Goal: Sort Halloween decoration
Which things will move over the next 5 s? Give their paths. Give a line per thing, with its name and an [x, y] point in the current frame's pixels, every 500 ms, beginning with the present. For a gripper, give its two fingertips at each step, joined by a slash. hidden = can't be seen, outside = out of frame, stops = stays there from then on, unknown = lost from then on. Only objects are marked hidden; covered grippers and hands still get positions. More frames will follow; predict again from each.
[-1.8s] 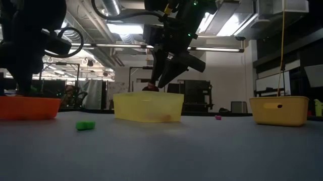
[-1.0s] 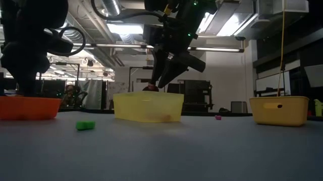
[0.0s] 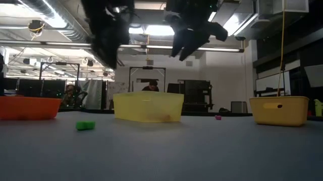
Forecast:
robot's left gripper: [110, 67]/[115, 69] [131, 78]/[135, 77] [129, 87]/[132, 87] [127, 107]/[130, 107] [127, 108]/[130, 108] [127, 108]/[129, 108] [126, 114]/[128, 115] [126, 115]/[127, 115] [127, 115]/[127, 115] [133, 103]/[133, 103] [147, 84]/[147, 84]
robot's right gripper: [180, 60]/[173, 57] [191, 65]/[183, 61] [189, 64]/[181, 61] [186, 63]/[178, 60] [186, 63]/[178, 60] [186, 63]/[178, 60] [186, 63]/[178, 60] [186, 63]/[178, 60] [186, 63]/[178, 60] [186, 63]/[178, 60] [194, 66]/[186, 64]

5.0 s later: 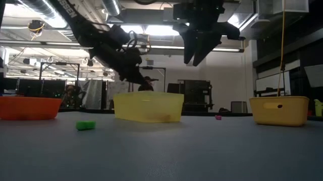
small pink toy: [151, 86] [162, 82] hidden hidden hidden hidden hidden hidden hidden hidden hidden
robot's left gripper: [147, 84]/[147, 84] [159, 82]/[159, 81] [147, 94]/[148, 94] [147, 94]/[147, 94] [146, 94]/[147, 94] [146, 94]/[147, 94] [147, 76]/[148, 76] [136, 51]/[137, 50] [123, 38]/[123, 36] stops
robot's right gripper: [194, 66]/[186, 64] [195, 66]/[187, 64] [195, 66]/[187, 64] [195, 66]/[186, 64] [195, 66]/[186, 64] [195, 66]/[187, 64] [209, 60]/[200, 60] [226, 49]/[218, 52] [233, 62]/[228, 63] [218, 78]/[215, 78] [212, 90]/[215, 90]

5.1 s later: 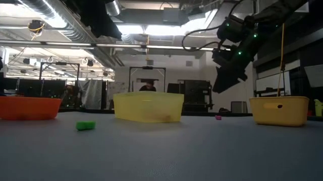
small pink toy: [218, 118] [218, 118] [218, 118] [218, 118] [218, 118] hidden hidden hidden [176, 84] [163, 69] [160, 79]
robot's right gripper: [213, 91]/[217, 92] [216, 97]/[222, 99] [216, 98]/[222, 100] [214, 109]/[221, 109] [214, 118]/[221, 118] [215, 119]/[221, 119] [216, 119]/[218, 119] [207, 110]/[210, 110] [175, 83]/[177, 84] [163, 66]/[164, 67] [159, 83]/[161, 84]

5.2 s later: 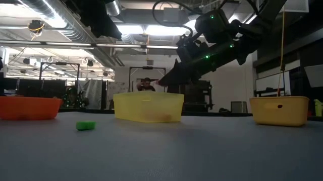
green toy hand: [85, 125] [85, 125] [85, 125] [85, 125] [85, 125] [85, 125] [85, 125] [87, 125] [90, 124] [93, 124] [93, 124]
small pink toy: [158, 83] [158, 83] [158, 82] [167, 109] [170, 116] stops
robot's left gripper: [122, 37]/[121, 34] [122, 37]/[121, 34] [122, 37]/[121, 34] [122, 37]/[121, 34] [122, 37]/[121, 34] [115, 45]/[113, 33] [101, 80]/[95, 70] [94, 110]/[90, 107] [90, 123]/[86, 124] [87, 129]/[82, 131] [92, 126]/[85, 130]

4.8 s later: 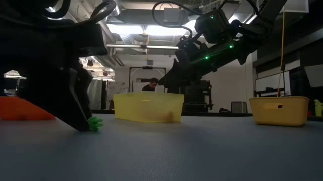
green toy hand: [93, 124] [93, 124] [94, 124] [95, 124] [103, 80] [87, 75] [64, 82] [41, 89] hidden hidden hidden
robot's left gripper: [91, 126]/[84, 130] [93, 126]/[86, 130] [89, 128]/[85, 130] [86, 128]/[85, 129] [99, 86]/[98, 86] [76, 53]/[76, 53] [45, 69]/[45, 69] [31, 89]/[30, 89] [28, 90]/[27, 90] [28, 88]/[28, 88] [31, 88]/[31, 88]
robot's right gripper: [159, 84]/[164, 86] [159, 83]/[164, 86] [159, 83]/[164, 86] [159, 83]/[164, 86] [158, 64]/[162, 69] [185, 18]/[185, 27] outside/[221, 1] outside outside [260, 7]/[260, 7] [261, 23]/[261, 24]

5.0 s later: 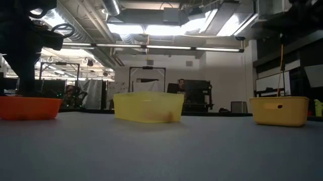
robot's left gripper: [31, 88]/[31, 88] [36, 87]/[37, 86] [48, 84]/[50, 81] [118, 27]/[117, 19] outside [85, 3]/[85, 3] [76, 19]/[76, 19] [81, 31]/[81, 31] [83, 42]/[83, 42] stops
robot's right gripper: [261, 23]/[261, 24] [258, 45]/[258, 45] [253, 49]/[253, 49] [253, 51]/[253, 51] stops

